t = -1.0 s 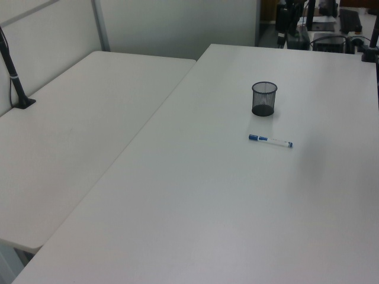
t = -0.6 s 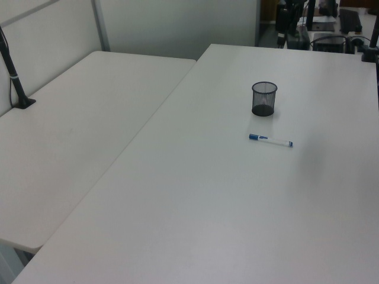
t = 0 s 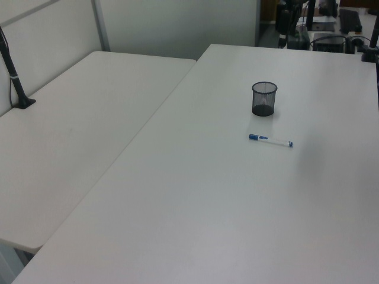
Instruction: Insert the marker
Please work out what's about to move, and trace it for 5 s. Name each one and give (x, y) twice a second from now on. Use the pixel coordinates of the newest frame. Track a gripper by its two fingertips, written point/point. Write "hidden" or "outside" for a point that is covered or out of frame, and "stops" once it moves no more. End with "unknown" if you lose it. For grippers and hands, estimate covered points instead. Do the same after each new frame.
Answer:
blue and white marker: (271, 140) (271, 140) (271, 140) (271, 140) (271, 140) (271, 140) (270, 138) (262, 116) (264, 73) (259, 65) (260, 63)
gripper: (290, 35)/(282, 46) (285, 54)/(284, 66) (275, 87)/(270, 101) (264, 111)/(259, 125) (257, 128)/(252, 138) (257, 134)/(253, 141) (255, 136)/(254, 139) (248, 114)/(246, 117) (254, 61)/(252, 63) (249, 52)/(247, 54) (251, 52)/(249, 54)

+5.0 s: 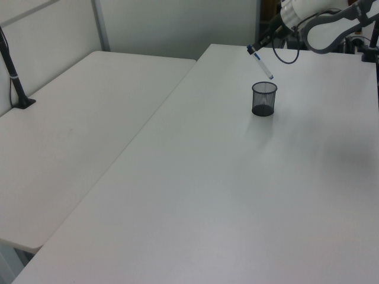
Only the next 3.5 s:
blue and white marker: (260, 62) (258, 72) (265, 87) (269, 93) (271, 96) stops
black mesh pen holder: (264, 99) (264, 99) (269, 99) (272, 99) stops
gripper: (251, 51)/(249, 53) (249, 62)/(247, 64) (254, 75)/(252, 78) (257, 79)/(255, 82) (259, 70)/(253, 79) (270, 46)/(260, 56) (297, 27)/(286, 35) (297, 33)/(288, 41)

